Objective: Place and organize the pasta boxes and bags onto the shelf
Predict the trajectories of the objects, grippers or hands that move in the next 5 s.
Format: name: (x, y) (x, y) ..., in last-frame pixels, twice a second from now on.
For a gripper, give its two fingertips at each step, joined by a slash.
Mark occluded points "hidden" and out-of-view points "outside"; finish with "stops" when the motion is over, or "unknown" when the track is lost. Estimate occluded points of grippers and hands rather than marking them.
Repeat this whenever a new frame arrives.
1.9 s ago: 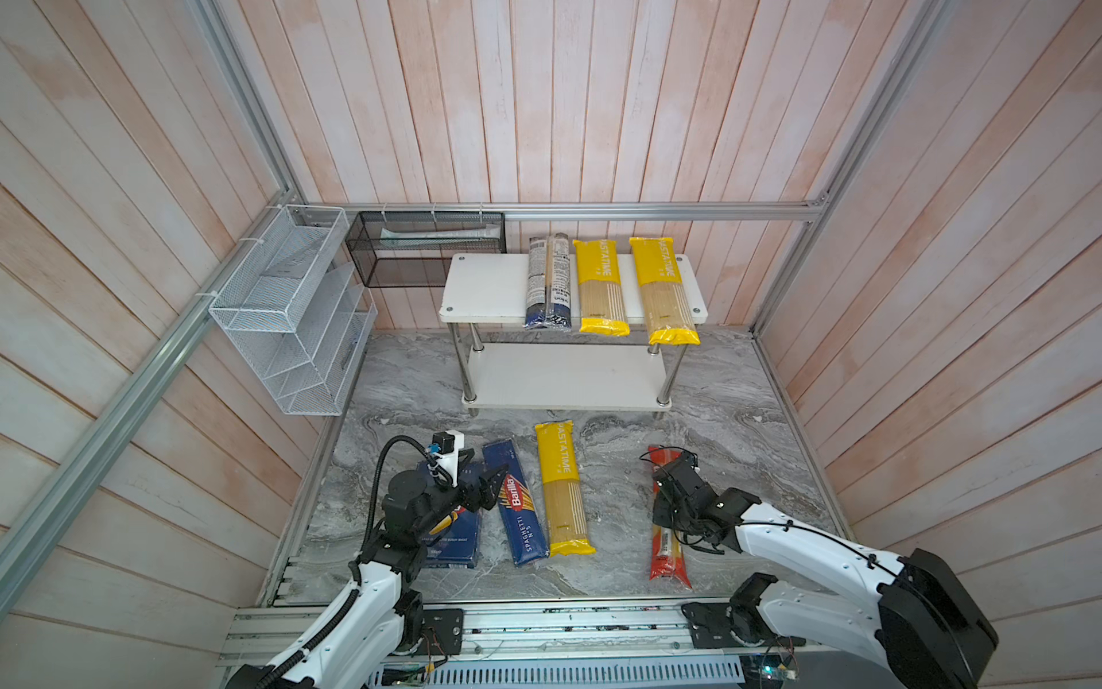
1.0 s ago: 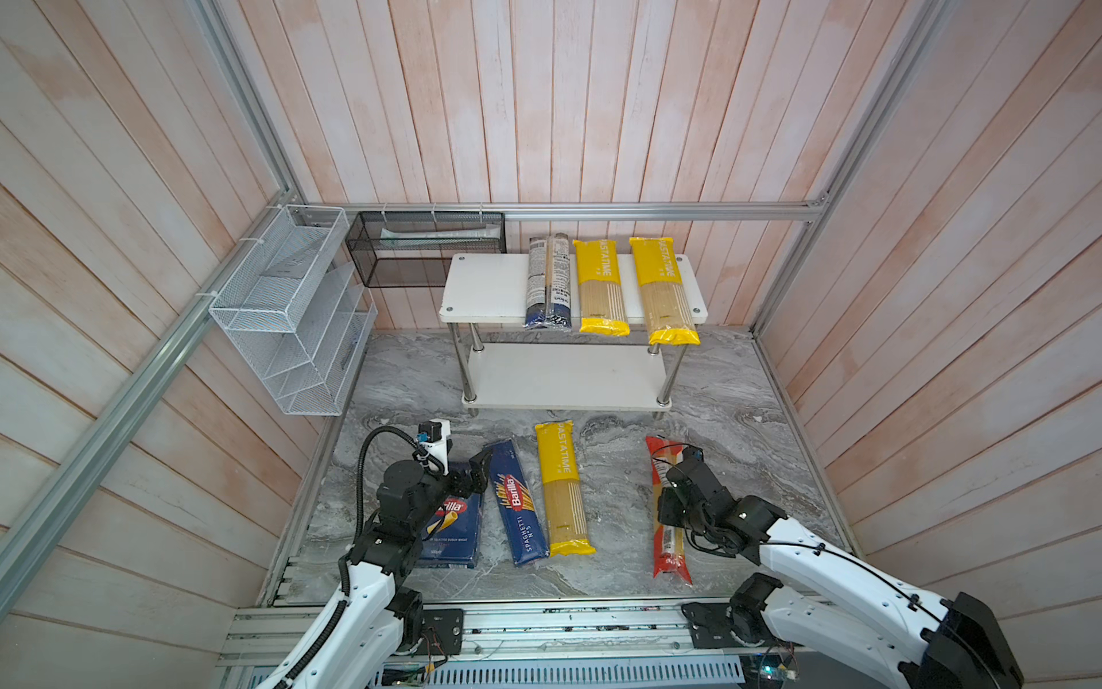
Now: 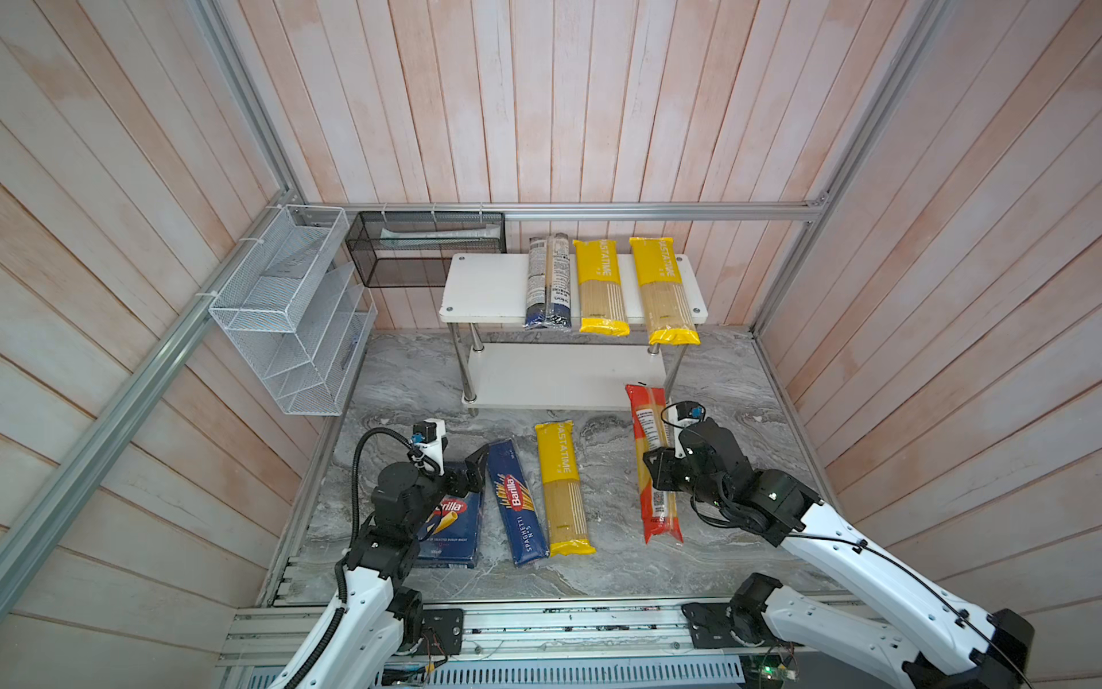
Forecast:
red spaghetti bag: (654, 463) (638, 446) (588, 444) (528, 425) (482, 380) (479, 337) (474, 316) (481, 298) (490, 283) (495, 276) (497, 298)
robot's right gripper: (645, 456)/(655, 456) (639, 431)/(648, 431) (578, 441)/(587, 438) (517, 425)/(527, 420) (468, 380)/(478, 375) (472, 337)/(482, 335) (465, 315)/(475, 314) (473, 298)/(482, 298) (478, 285)/(487, 285) (487, 269)/(496, 270) (499, 249)/(513, 252)

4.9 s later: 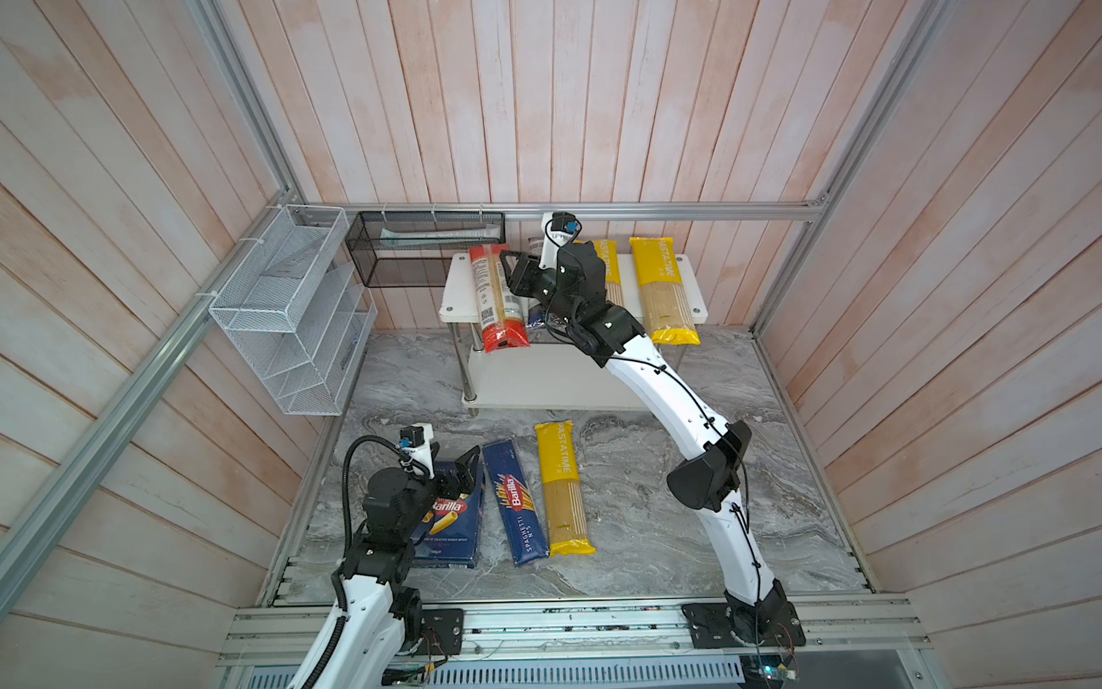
robot's left gripper: (439, 444)/(478, 449) (439, 444)/(477, 448) (438, 444)/(477, 448) (439, 444)/(477, 449) (439, 444)/(477, 449) (439, 444)/(477, 449) (438, 443)/(477, 448) (438, 443)/(477, 448) (447, 445)/(483, 451) (456, 462)/(489, 468) (462, 465)/(494, 473)
robot's right gripper: (498, 253)/(513, 256) (493, 262)/(509, 262) (492, 334)/(507, 327) (474, 371)/(489, 364) (474, 355)/(490, 348) (461, 347)/(476, 341) (463, 371)/(480, 362) (548, 442)/(567, 434) (579, 485)/(608, 481) (570, 497)/(610, 492) (566, 491)/(608, 487)

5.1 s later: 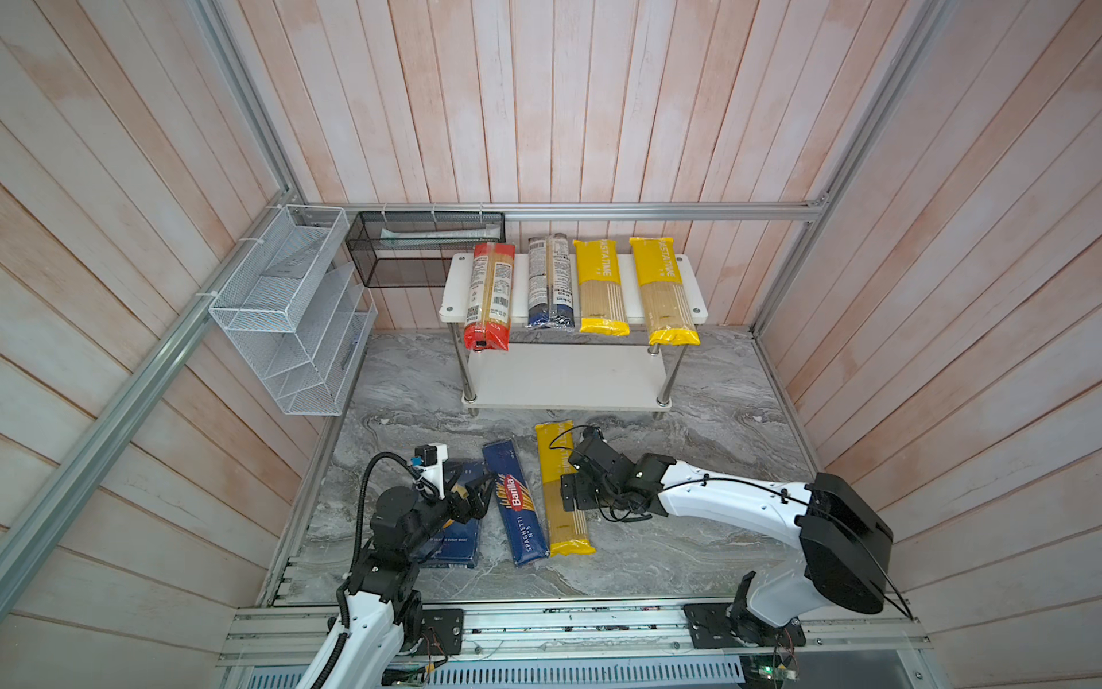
yellow spaghetti bag: (563, 487) (563, 487) (563, 487) (567, 489) (582, 493) (582, 493) (582, 493) (582, 493) (582, 493) (584, 493) (592, 495)
robot's right gripper: (563, 492)/(604, 486) (545, 479)/(585, 470) (549, 491)/(588, 480) (552, 493)/(591, 481) (580, 500)/(620, 488) (579, 500)/(615, 482) (574, 519)/(609, 498) (575, 526)/(610, 503) (575, 522)/(607, 504) (579, 521)/(605, 507) (593, 519)/(607, 512)

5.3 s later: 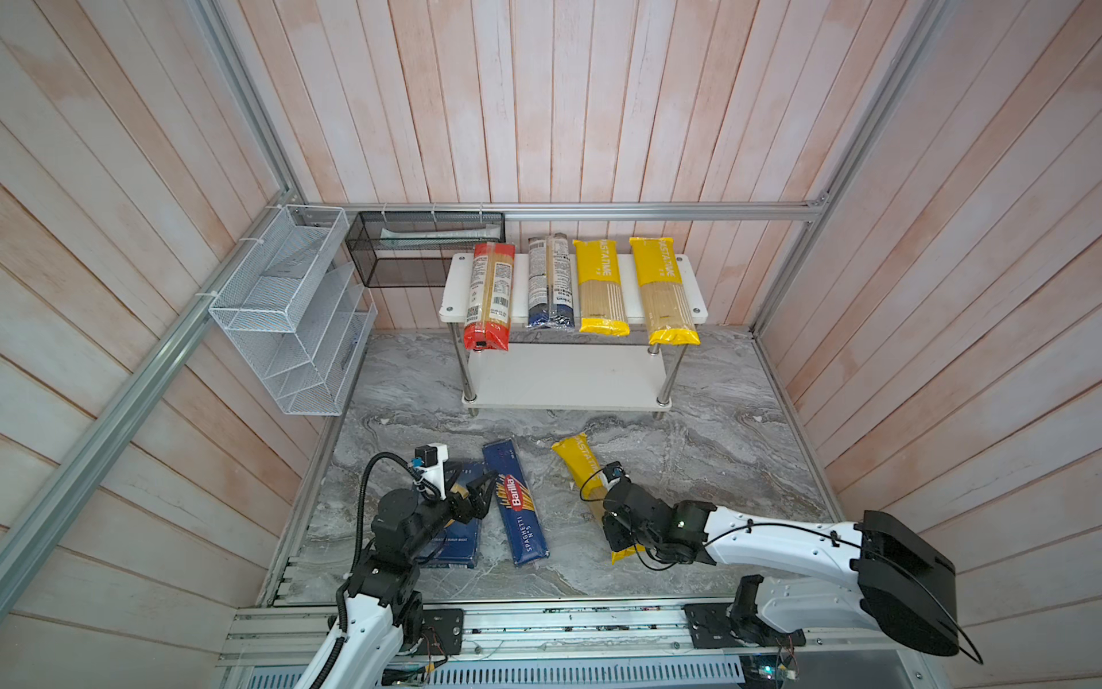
yellow spaghetti bag: (601, 496) (615, 490) (627, 480) (634, 460) (640, 439) (641, 422) (642, 405) (644, 393) (642, 377) (637, 375) (634, 374)
robot's right gripper: (604, 520)/(614, 515) (617, 514)/(627, 511) (629, 506)/(638, 504) (634, 485)/(644, 484) (636, 463)/(646, 462) (636, 443)/(646, 443) (637, 427)/(647, 427) (640, 414)/(650, 415) (636, 400)/(645, 400) (631, 391)/(642, 392) (626, 382)/(648, 383)

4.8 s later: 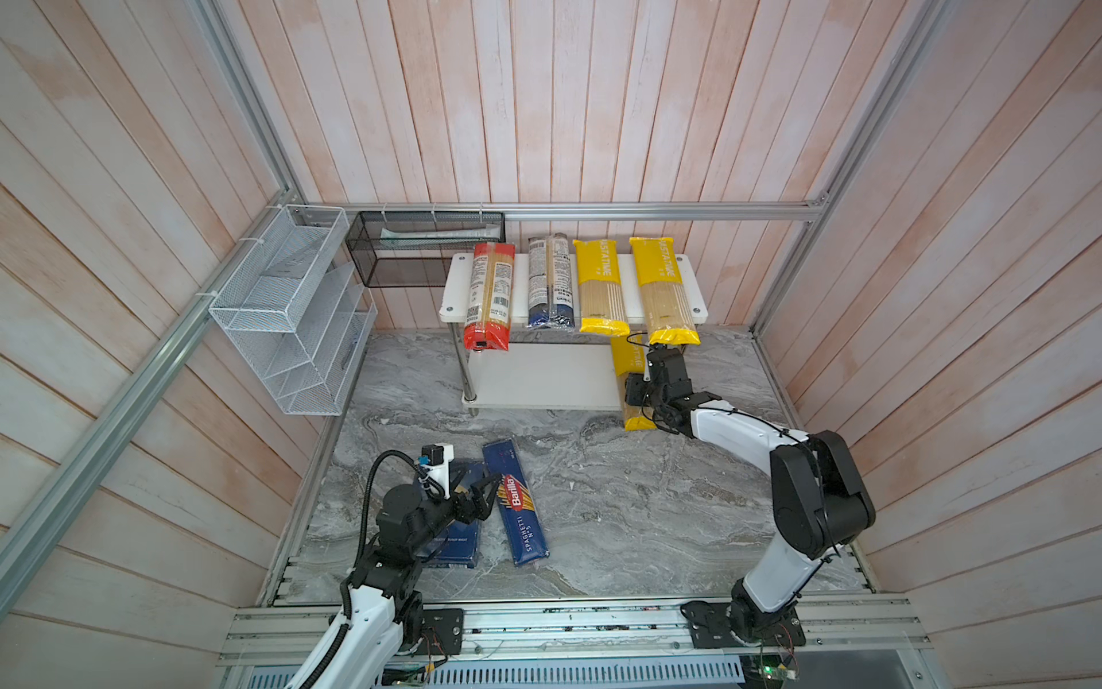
narrow blue Barilla spaghetti box: (515, 501) (515, 501) (515, 501) (515, 501) (515, 501) (515, 501) (515, 501) (515, 501) (517, 500) (524, 495) (534, 487)
robot's left gripper: (467, 467)/(500, 475) (465, 465)/(499, 473) (447, 447)/(485, 448) (430, 451)/(471, 442) (433, 468)/(469, 458) (421, 475)/(456, 459) (403, 468)/(437, 445) (403, 478)/(437, 454) (403, 475)/(437, 451) (409, 476)/(441, 453) (412, 476)/(445, 454)
robot's right gripper: (626, 382)/(646, 383) (620, 402)/(642, 404) (594, 433)/(618, 429) (551, 454)/(581, 445) (537, 466)/(571, 454) (519, 482)/(553, 468) (496, 502)/(532, 485) (496, 513)/(533, 495) (499, 515)/(537, 497) (518, 505)/(551, 488) (542, 500)/(579, 482)

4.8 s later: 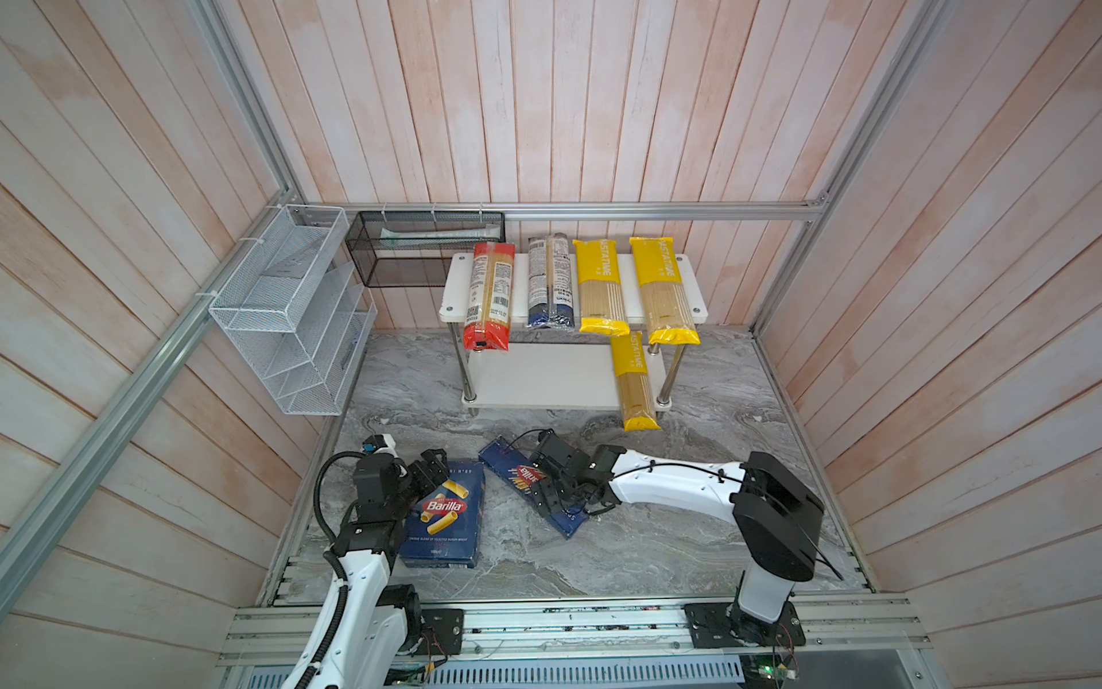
narrow blue Barilla spaghetti box: (534, 487) (534, 487) (534, 487) (534, 487) (534, 486) (541, 485) (555, 476) (569, 463) (592, 438) (598, 412) (600, 394)
robot's left gripper: (411, 476)/(444, 453) (414, 473)/(447, 452) (414, 475)/(446, 454) (414, 476)/(446, 455) (423, 473)/(454, 457) (425, 474)/(456, 458) (430, 470)/(460, 457) stops
robot's right gripper: (537, 499)/(574, 483) (540, 508)/(575, 486) (540, 521)/(571, 490) (543, 523)/(572, 494) (544, 517)/(564, 497) (550, 512)/(565, 500) (564, 514)/(579, 505) (575, 501)/(591, 495) (594, 471)/(610, 468) (595, 439)/(611, 437) (593, 423)/(609, 423)

